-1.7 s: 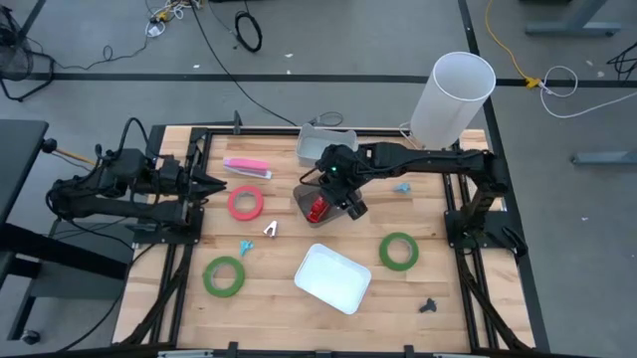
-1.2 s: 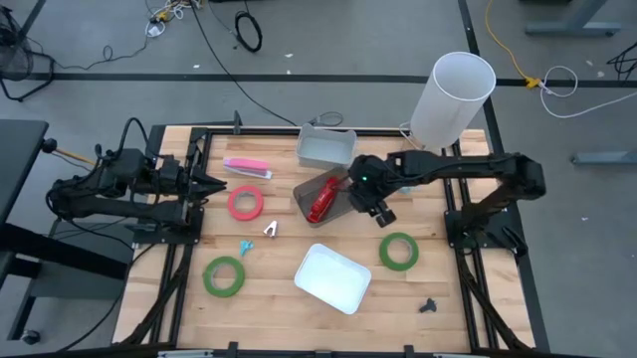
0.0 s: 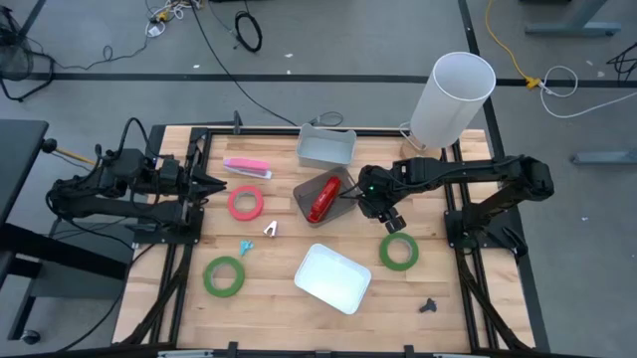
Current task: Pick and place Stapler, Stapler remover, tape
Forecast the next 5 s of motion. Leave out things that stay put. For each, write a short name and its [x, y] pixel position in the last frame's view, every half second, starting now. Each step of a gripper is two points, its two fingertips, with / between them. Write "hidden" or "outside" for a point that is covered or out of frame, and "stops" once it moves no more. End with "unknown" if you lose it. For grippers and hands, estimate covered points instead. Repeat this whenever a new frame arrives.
green tape roll: [399, 252] [399, 252] [399, 252] [399, 252] [399, 252] [399, 252] [399, 252] [399, 252] [400, 253] [391, 252] [370, 237]
robot's right gripper: [371, 218]/[365, 206] [371, 218]/[365, 206] [371, 218]/[365, 206] [386, 234]/[378, 221] [394, 243]/[383, 228] [393, 245]/[384, 229] [397, 245]/[388, 230] [395, 242]/[389, 232] [393, 243]/[390, 237] [386, 241]/[383, 236] [362, 227]/[360, 222]

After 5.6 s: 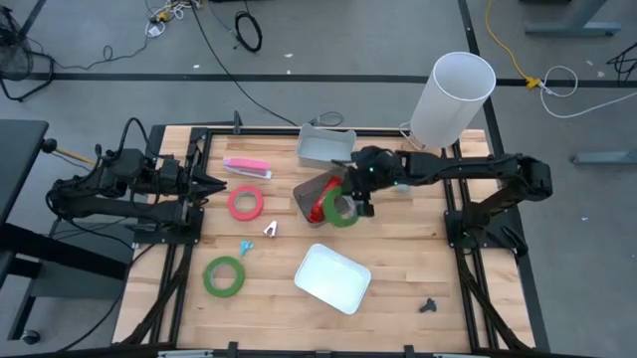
green tape roll: [341, 207] [336, 183] [333, 148] [330, 143] stops
robot's right gripper: [340, 194]/[340, 188] [337, 176]/[338, 170] [339, 136]/[342, 130] [337, 131]/[340, 126] [339, 128]/[342, 123] [335, 133]/[340, 124] [336, 136]/[342, 125] [341, 144]/[347, 132] [365, 175]/[369, 162] [382, 185]/[384, 172] [387, 189]/[391, 176]

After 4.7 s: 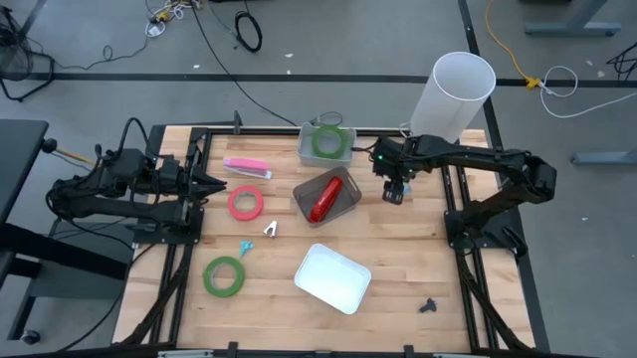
robot's right gripper: [387, 188]/[390, 175] [395, 192]/[396, 179] [403, 193]/[403, 180] [404, 199]/[404, 185] [401, 195]/[398, 184] [408, 198]/[404, 182] [404, 192]/[400, 179] [406, 192]/[403, 182] stops

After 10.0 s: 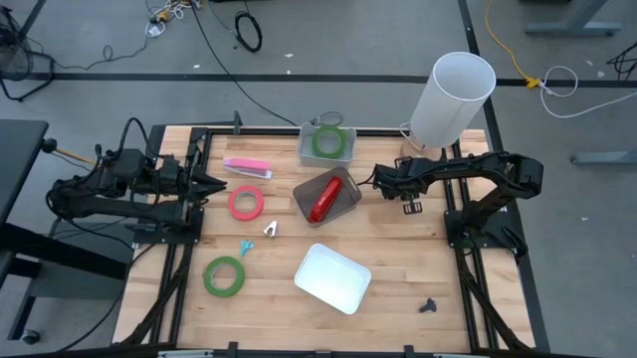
light blue staple remover: hidden hidden hidden hidden hidden hidden hidden hidden [336, 241] [328, 247] [320, 252]
robot's right gripper: [405, 190]/[404, 183] [405, 186]/[405, 184] [405, 186]/[405, 185] [405, 184]/[405, 184] [393, 171]/[393, 171] [376, 176]/[376, 176] [364, 210]/[364, 210] [357, 232]/[357, 232] [340, 241]/[340, 241] [330, 242]/[330, 242] [326, 254]/[326, 254]

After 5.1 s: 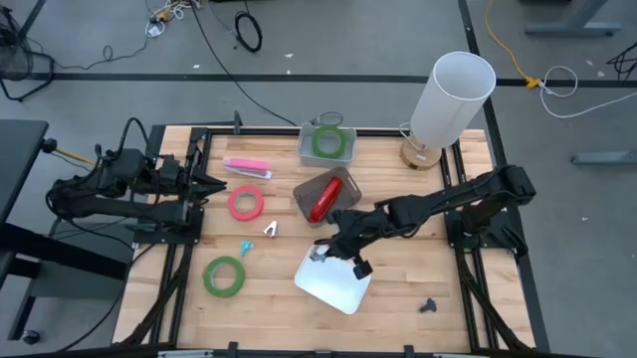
light blue staple remover: [318, 254] [320, 274] [322, 280] [323, 284] [324, 288] stops
robot's right gripper: [327, 256]/[327, 256] [328, 275]/[328, 275] [329, 278]/[327, 275] [330, 273]/[324, 263] [357, 257]/[351, 246] [387, 261]/[382, 251] [409, 275]/[405, 266] [426, 292]/[421, 284] [429, 301]/[424, 293] [428, 307]/[423, 299] [431, 307]/[427, 299]

